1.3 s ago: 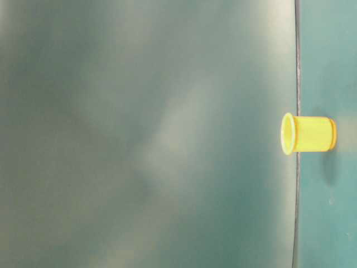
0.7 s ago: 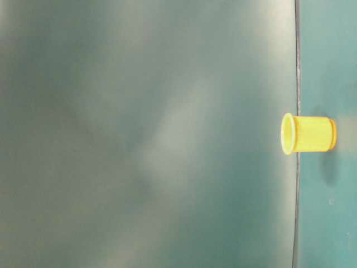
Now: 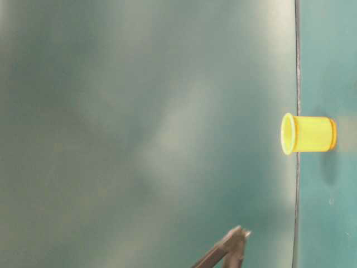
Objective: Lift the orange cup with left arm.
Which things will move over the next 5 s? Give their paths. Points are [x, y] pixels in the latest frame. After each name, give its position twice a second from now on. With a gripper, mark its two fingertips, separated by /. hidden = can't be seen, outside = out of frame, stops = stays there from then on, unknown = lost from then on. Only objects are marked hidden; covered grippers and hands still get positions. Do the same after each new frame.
orange cup: [308, 134] [308, 134] [308, 132] [308, 130] [308, 128] [291, 129] [263, 132] [235, 135] [213, 136] [193, 138] [185, 138]
robot's left gripper: [238, 232]/[245, 232] [300, 202]/[315, 190] [308, 157]/[324, 139] [314, 146]/[328, 123] [314, 134]/[326, 109] [319, 126]/[327, 104] [307, 127]/[315, 108] [254, 132]/[256, 114] [211, 136]/[211, 119] [203, 136]/[201, 119] [202, 136]/[201, 119]

